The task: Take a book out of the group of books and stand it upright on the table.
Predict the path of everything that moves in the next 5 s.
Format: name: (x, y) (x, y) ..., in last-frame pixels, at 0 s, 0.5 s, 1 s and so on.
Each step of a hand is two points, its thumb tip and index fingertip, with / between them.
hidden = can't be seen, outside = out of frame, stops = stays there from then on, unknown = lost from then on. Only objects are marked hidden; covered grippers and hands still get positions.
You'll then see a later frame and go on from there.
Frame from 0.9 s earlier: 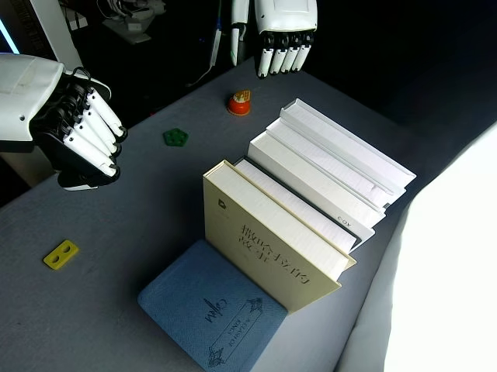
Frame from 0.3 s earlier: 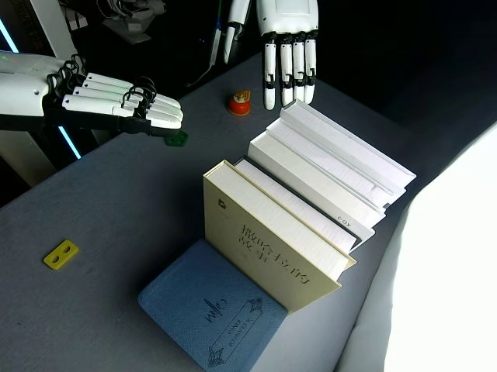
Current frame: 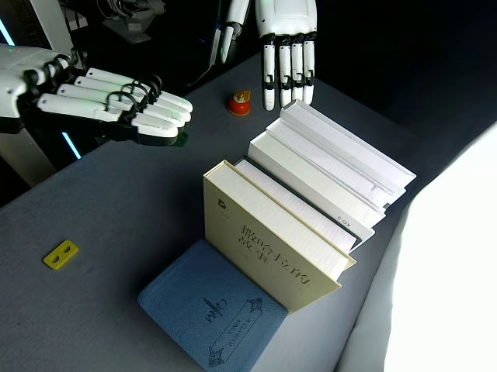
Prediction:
black hardcover book: (283, 229) (283, 229) (283, 229) (283, 229) (282, 227) (266, 214) (244, 198) (226, 190) (220, 194) (219, 202) (219, 208)
left robot hand: (134, 98)/(191, 108) (154, 97)/(215, 124) (186, 107)/(240, 149) (204, 114)/(253, 154) (202, 122)/(249, 159) (182, 110)/(228, 145) (158, 97)/(204, 130) (139, 108)/(187, 136) (131, 125)/(180, 155) (124, 135)/(173, 167) (115, 121)/(157, 164)

